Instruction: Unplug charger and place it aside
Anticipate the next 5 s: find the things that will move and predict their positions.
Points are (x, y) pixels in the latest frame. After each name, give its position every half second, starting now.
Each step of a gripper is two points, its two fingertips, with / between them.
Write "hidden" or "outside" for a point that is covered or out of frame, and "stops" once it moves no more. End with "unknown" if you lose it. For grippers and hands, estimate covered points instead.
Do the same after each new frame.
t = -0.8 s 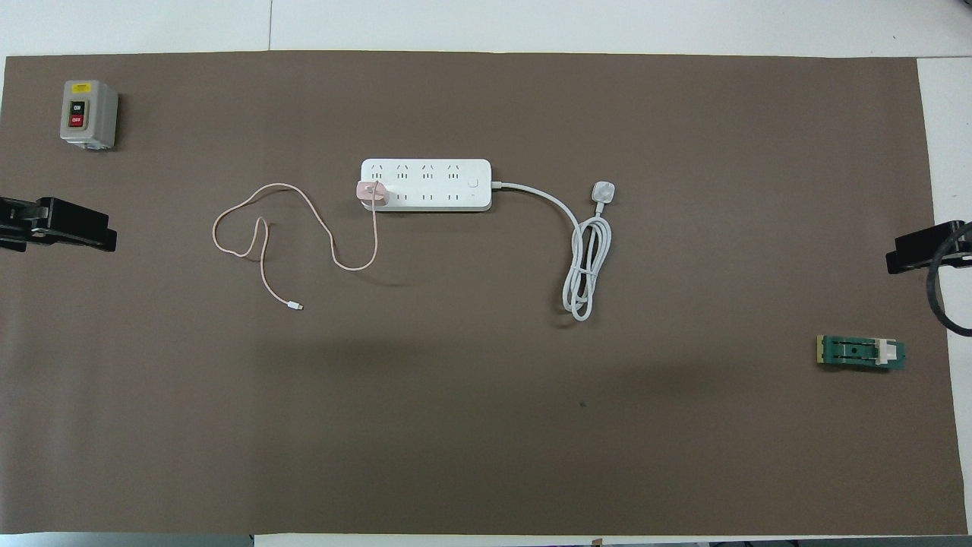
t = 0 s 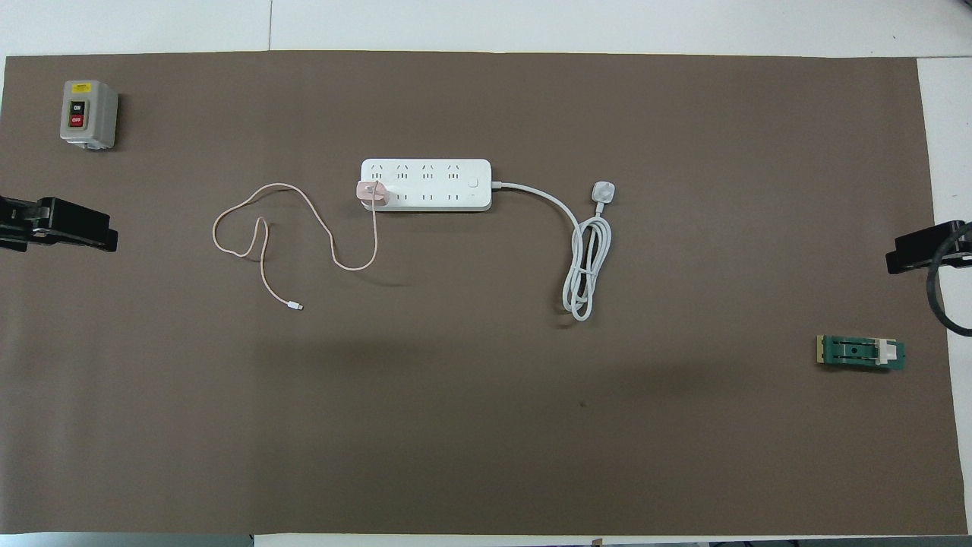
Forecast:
robot's left gripper: (116, 233)/(31, 240) (205, 151)/(142, 195) (270, 135)/(240, 196) (345, 160)/(333, 215) (371, 167)/(361, 220) (362, 166)/(356, 218) (363, 167)/(357, 218) (367, 167)/(362, 215) (377, 184)/(375, 202) stops
robot's right gripper: outside/(898, 263) (969, 262)/(884, 259) (750, 273)/(693, 234) (560, 242)/(546, 182) (495, 207)/(495, 153) (474, 212)/(469, 162) (471, 207)/(466, 158) (463, 208)/(457, 161) stops

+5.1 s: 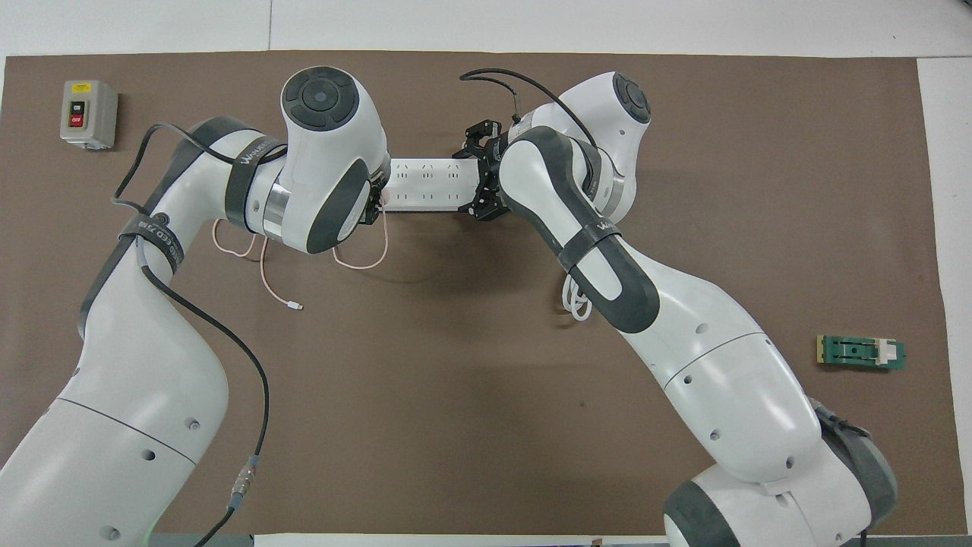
pink charger with cable: hidden (340, 184) (318, 191) (230, 226) (183, 253) stops
robot's left gripper: (376, 183)/(374, 201) (333, 169)/(329, 189) (304, 196)/(287, 208) (210, 229)/(188, 234) (170, 237)/(123, 249) (100, 214)/(31, 235) (22, 189)/outside (12, 187)/outside (56, 243)/outside (103, 249)/(22, 260) (109, 254)/(29, 256)
robot's right gripper: (463, 208)/(457, 161) (463, 208)/(457, 161) (463, 208)/(457, 161) (467, 203)/(462, 153) (560, 191)/(546, 135) (693, 208)/(654, 154) (829, 204)/(764, 173) (966, 203)/(887, 196) outside/(925, 267) outside/(914, 268) outside/(912, 259)

